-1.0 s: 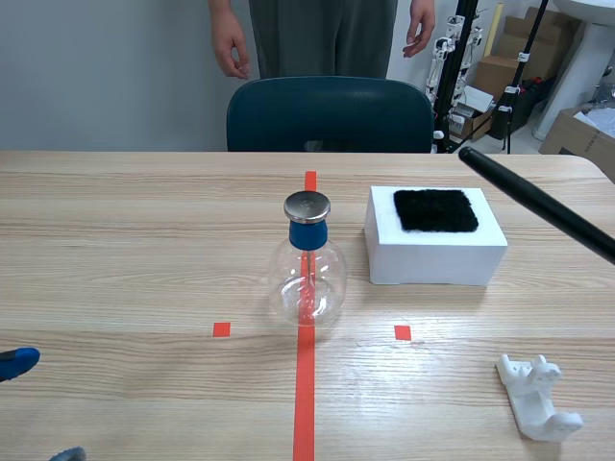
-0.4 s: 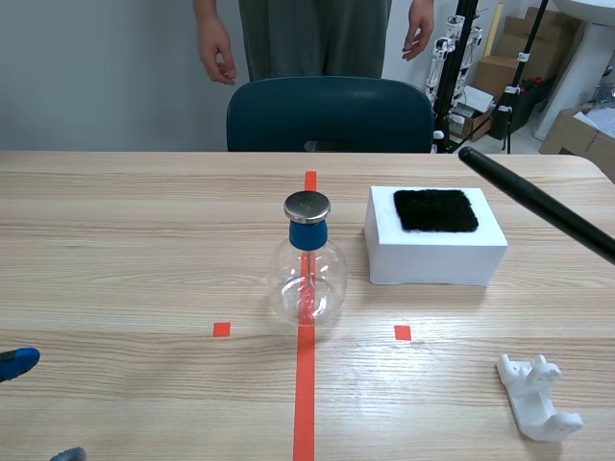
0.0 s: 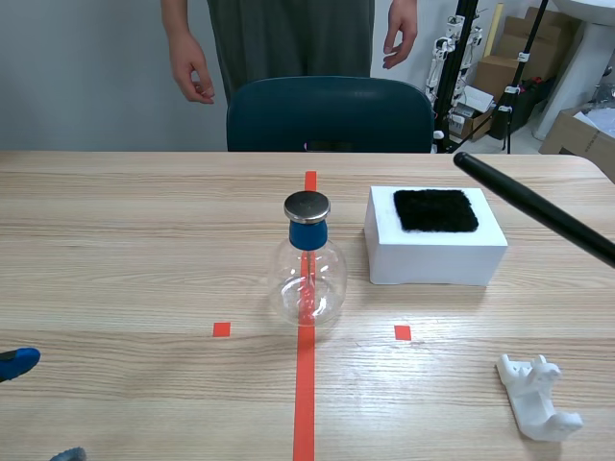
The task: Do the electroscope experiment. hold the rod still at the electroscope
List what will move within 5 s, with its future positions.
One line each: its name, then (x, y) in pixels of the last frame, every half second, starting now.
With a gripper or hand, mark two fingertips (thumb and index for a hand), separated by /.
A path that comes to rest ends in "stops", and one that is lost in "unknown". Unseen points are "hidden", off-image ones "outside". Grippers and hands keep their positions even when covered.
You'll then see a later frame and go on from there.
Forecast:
black rod with red tape: (559, 221) (575, 139) (533, 121) (473, 154) (464, 175) (463, 181) stops
right gripper: outside outside outside (557, 164)/(565, 144) (540, 181)/(547, 162) (537, 185)/(543, 166) stops
hand on the left: (210, 94)/(212, 103) (207, 106)/(210, 114) (216, 85)/(220, 91) (216, 95)/(220, 105) (287, 134)/(285, 158) (297, 163)/(294, 183) (227, 97)/(226, 106) (225, 76)/(224, 80) (234, 66)/(234, 71) (238, 66)/(239, 73) (227, 79)/(230, 86)
hand on the right: (386, 52)/(384, 61) (380, 56)/(378, 63) (386, 44)/(384, 52) (390, 43)/(387, 50) (381, 44)/(375, 52) (373, 43)/(367, 47) (376, 52)/(371, 58) (384, 45)/(380, 53) (384, 36)/(381, 43) (379, 35)/(376, 42) (386, 34)/(383, 42)

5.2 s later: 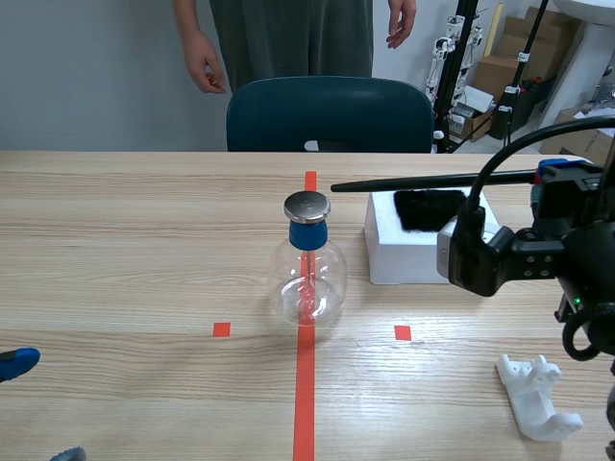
black rod with red tape: (463, 181) (463, 181) (472, 175) (481, 170) (479, 186) (433, 277) (392, 319) (382, 319) stops
right gripper: (537, 185)/(543, 166) (537, 185)/(543, 166) (557, 188)/(565, 167) (578, 191)/(588, 168) (584, 218)/(597, 193) (535, 330)/(553, 303) (495, 371)/(513, 344) (482, 373)/(502, 345) stops
hand on the left: (221, 85)/(224, 92) (235, 82)/(236, 88) (269, 72)/(270, 79) (303, 62)/(304, 70) (329, 54)/(330, 62) (325, 51)/(326, 59) (328, 51)/(328, 59) (331, 49)/(331, 57) (338, 52)/(338, 60) (343, 56)/(342, 65) (341, 55)/(339, 65)
hand on the right: (391, 34)/(387, 40) (408, 38)/(405, 47) (440, 44)/(435, 53) (471, 50)/(466, 58) (495, 55)/(489, 63) (489, 55)/(483, 63) outside outside (483, 29)/(480, 36) (507, 60)/(504, 71) (504, 60)/(499, 71)

